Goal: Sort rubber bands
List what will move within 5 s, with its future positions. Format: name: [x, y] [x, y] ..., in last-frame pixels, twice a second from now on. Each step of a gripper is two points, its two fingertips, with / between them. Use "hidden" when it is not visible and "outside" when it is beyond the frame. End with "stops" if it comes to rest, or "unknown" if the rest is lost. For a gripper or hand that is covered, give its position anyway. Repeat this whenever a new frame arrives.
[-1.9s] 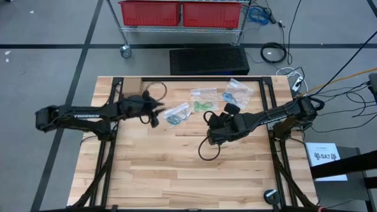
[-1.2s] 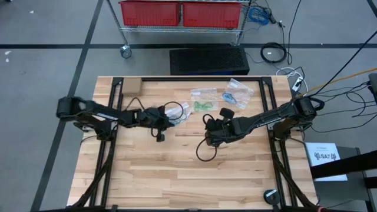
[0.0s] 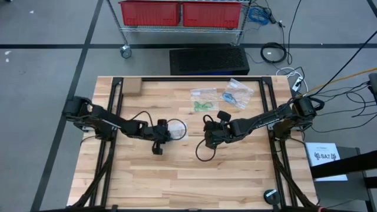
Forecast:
clear bag of teal rubber bands: [174, 130] [173, 135] [173, 135] [173, 134] [175, 135] [176, 135] [178, 134] [177, 135] [178, 133] stops
robot's left gripper: [171, 138]/[171, 138] [171, 138]/[171, 138] [169, 137]/[169, 137] [169, 134]/[169, 134] [172, 126]/[172, 126] [173, 137]/[173, 137] [176, 124]/[176, 124] [173, 136]/[173, 136] [177, 132]/[177, 132] stops
robot's right gripper: [210, 127]/[210, 127] [197, 130]/[197, 130] [182, 139]/[182, 139] [182, 142]/[182, 142] [183, 142]/[183, 142] [183, 143]/[183, 143] [183, 143]/[183, 143] [183, 145]/[183, 145] stops

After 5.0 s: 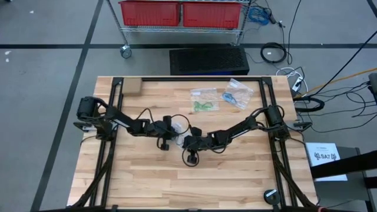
clear bag of teal rubber bands: [180, 135] [184, 137] [182, 139] [180, 142] [178, 143] [178, 143] [178, 143] [179, 141] [179, 134] [179, 129] [178, 128]
robot's left gripper: [178, 134]/[178, 134] [184, 124]/[184, 124] [180, 124]/[180, 124] [174, 131]/[174, 131] [173, 137]/[173, 138] [170, 138]/[170, 138] [168, 143]/[168, 143] [168, 144]/[168, 144] [168, 144]/[168, 144] [175, 130]/[176, 130] [177, 131]/[177, 131]
robot's right gripper: [184, 147]/[184, 147] [184, 149]/[184, 149] [184, 153]/[184, 153] [183, 154]/[183, 152] [184, 160]/[184, 156] [188, 154]/[189, 150] [187, 146]/[188, 142] [187, 142]/[187, 141] [184, 123]/[185, 120] [201, 113]/[201, 112] [202, 104]/[202, 104]

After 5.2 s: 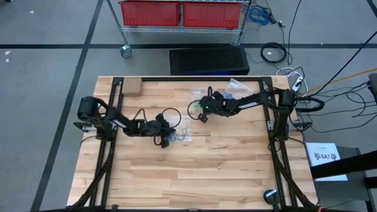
clear bag of teal rubber bands: [177, 128] [172, 130] [167, 133] [163, 134] stops
clear bag of green rubber bands: [205, 100] [201, 111] [198, 122] [195, 131] stops
clear bag of blue rubber bands: [237, 94] [237, 94] [237, 94] [237, 94] [237, 94] [230, 104] [228, 122] [229, 131] [228, 132] stops
robot's left gripper: [175, 131]/[175, 131] [166, 132]/[166, 132] [163, 135]/[163, 135] [163, 135]/[163, 135] [164, 133]/[164, 133] [166, 133]/[166, 133] [166, 133]/[166, 133] [166, 133]/[166, 133] [169, 132]/[169, 132] [166, 117]/[166, 117] [150, 109]/[150, 109]
robot's right gripper: [203, 104]/[203, 104] [200, 122]/[200, 122] [196, 139]/[196, 139] [198, 126]/[198, 126] [235, 101]/[235, 101] [229, 105]/[229, 105] [228, 130]/[228, 130] [232, 136]/[232, 136] [229, 135]/[229, 135] [224, 126]/[224, 126] [227, 107]/[227, 107]

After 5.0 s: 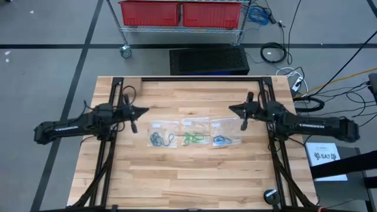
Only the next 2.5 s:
robot's right gripper: [227, 107]/[227, 107] [240, 105]/[240, 105] stops

